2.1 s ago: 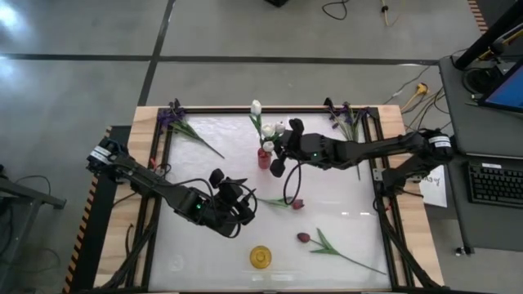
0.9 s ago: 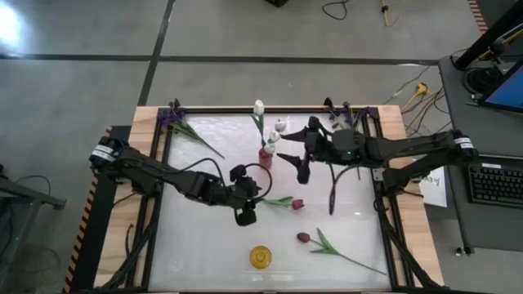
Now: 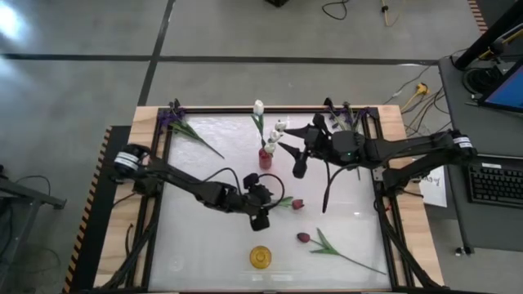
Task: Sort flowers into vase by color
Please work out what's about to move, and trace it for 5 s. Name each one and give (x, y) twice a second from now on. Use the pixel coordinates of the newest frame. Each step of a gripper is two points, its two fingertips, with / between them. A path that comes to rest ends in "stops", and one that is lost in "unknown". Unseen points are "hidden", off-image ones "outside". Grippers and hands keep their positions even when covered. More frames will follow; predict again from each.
dark red tulip: (270, 202) (270, 202) (270, 202) (271, 202) (271, 202) (273, 201) (277, 201) (277, 220) (273, 243) (269, 255) (271, 254)
robot's left gripper: (274, 194)/(276, 204) (274, 196)/(277, 205) (274, 196)/(276, 205) (273, 199)/(274, 208) (269, 199)/(270, 206) (272, 200)/(273, 205) (276, 197)/(276, 197) (273, 226)/(273, 226) (279, 244)/(279, 244) (272, 262)/(272, 262) (275, 261)/(275, 261)
robot's right gripper: (279, 142)/(283, 132) (272, 139)/(274, 135) (277, 141)/(279, 135) (283, 156)/(287, 142) (296, 161)/(300, 148) (297, 165)/(300, 152) (302, 165)/(306, 152) (309, 160)/(313, 148) (311, 157)/(315, 145) (310, 164)/(315, 153) (316, 184)/(319, 172)

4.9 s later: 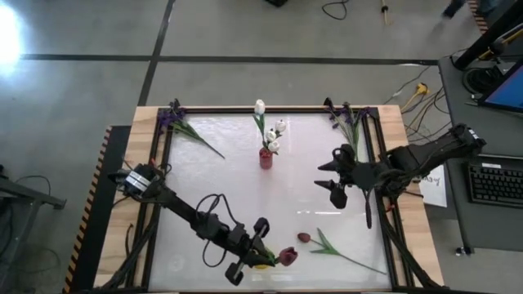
dark red tulip: (271, 258) (268, 239) (267, 216) (277, 207) (283, 207) (282, 207) (285, 202) (288, 197) stops
dark red tulip: (336, 252) (336, 252) (336, 252) (336, 252) (329, 247) (319, 238) (293, 230) (266, 222) (259, 216) (253, 220) (256, 220)
yellow glass vase: (261, 257) (258, 247) (258, 231) (258, 220) (257, 219) (257, 219) (263, 220) (269, 220) stops
robot's left gripper: (276, 263)/(276, 263) (266, 242)/(266, 242) (271, 219)/(271, 219) (264, 206)/(263, 212) (262, 205)/(261, 215) (245, 209)/(245, 217) (254, 219)/(254, 227) (255, 222)/(256, 231) (239, 216)/(241, 225) (239, 217)/(239, 226) (233, 206)/(233, 216)
robot's right gripper: (315, 181)/(318, 169) (318, 192)/(320, 180) (318, 222)/(318, 210) (316, 246)/(316, 234) (316, 245)/(317, 239) (301, 235)/(301, 235) (283, 241)/(283, 241) (260, 221)/(260, 221) (252, 213)/(252, 213) (246, 219)/(246, 219) (254, 228)/(254, 221)

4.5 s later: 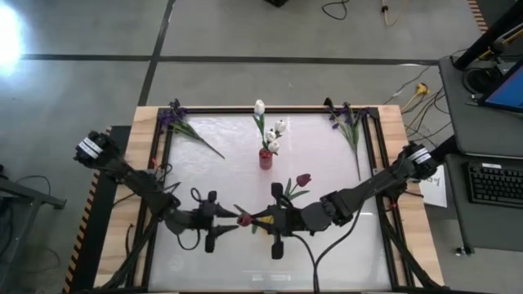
purple flower bunch: (350, 132) (350, 132) (350, 132) (350, 132) (350, 132) (350, 132) (347, 127) (342, 117) (337, 127) (332, 166) (314, 183)
robot's left gripper: (239, 217)/(239, 226) (233, 206)/(233, 216) (225, 190)/(227, 199) (229, 189)/(231, 198) (231, 185)/(233, 193) (232, 186)/(234, 195) (233, 193)/(234, 202) (237, 198)/(238, 206) (239, 197)/(239, 206) (239, 187)/(241, 196) (239, 182)/(241, 191)
robot's right gripper: (246, 219)/(246, 219) (254, 228)/(254, 221) (301, 224)/(302, 211) (335, 182)/(341, 174) (349, 157)/(358, 153) (352, 145)/(361, 144) (351, 146)/(354, 146) (341, 137)/(341, 137) (332, 139)/(332, 139) (309, 187)/(309, 186) (288, 202)/(288, 202)

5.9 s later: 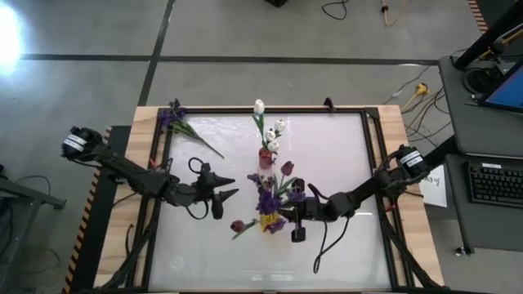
purple flower bunch: (275, 203) (272, 203) (270, 202) (270, 196) (271, 190) stops
purple flower bunch: (186, 129) (186, 129) (186, 129) (186, 129) (186, 129) (188, 128) (193, 125) (198, 115) (203, 119) (209, 197) (231, 222)
robot's left gripper: (236, 181)/(238, 189) (232, 176)/(235, 183) (223, 169)/(228, 174) (205, 144)/(212, 143) (190, 139)/(197, 136) (188, 140)/(197, 133) (196, 132)/(200, 130) (210, 115)/(210, 115) (211, 126)/(211, 126) (224, 209)/(224, 209) (245, 226)/(245, 226)
robot's right gripper: (272, 208)/(272, 207) (270, 213)/(270, 209) (277, 224)/(277, 213) (289, 224)/(290, 210) (292, 225)/(293, 211) (295, 231)/(296, 218) (296, 233)/(297, 220) (300, 235)/(299, 222) (304, 227)/(303, 213) (303, 227)/(302, 212) (304, 225)/(303, 208)

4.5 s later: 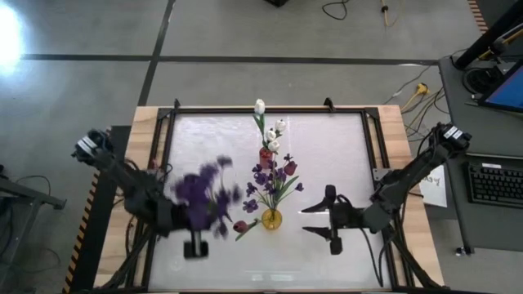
purple flower bunch: (209, 197) (231, 222) (271, 206) (280, 206) (273, 207) (266, 209) (265, 219) (256, 223) (236, 212) (228, 203) (241, 205)
robot's left gripper: (224, 209)/(224, 209) (245, 226)/(245, 226) (281, 218)/(281, 218) (289, 221)/(289, 221) (289, 214)/(290, 221) (287, 209)/(288, 220) (286, 219)/(286, 219) (278, 213)/(278, 213) (256, 214)/(256, 214) (248, 211)/(248, 211) (263, 213)/(263, 213)
robot's right gripper: (303, 227)/(302, 212) (304, 225)/(303, 208) (293, 235)/(292, 217) (277, 232)/(277, 221) (280, 224)/(280, 223) (280, 222)/(280, 222) (284, 235)/(284, 221) (293, 241)/(291, 221) (294, 242)/(292, 222) (293, 238)/(292, 219) (292, 235)/(292, 216)

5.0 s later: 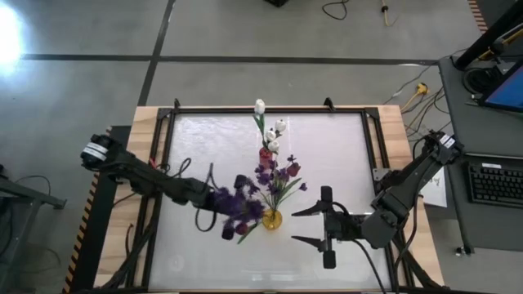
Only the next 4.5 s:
purple flower bunch: (241, 205) (252, 197) (257, 198) (260, 200) (256, 206) stops
robot's left gripper: (263, 213)/(263, 213) (267, 209)/(267, 209) (269, 210)/(268, 210) (272, 212)/(272, 212) (266, 199)/(265, 209) (251, 194)/(249, 208) (239, 184)/(237, 197) (233, 159)/(232, 166) (211, 147)/(211, 152) (203, 151)/(203, 156)
robot's right gripper: (292, 235)/(292, 216) (292, 235)/(292, 216) (292, 235)/(292, 216) (291, 230)/(292, 212) (291, 226)/(292, 208) (290, 220)/(292, 202) (296, 233)/(295, 217) (290, 206)/(288, 195) (324, 172)/(324, 170) (325, 169)/(325, 169)

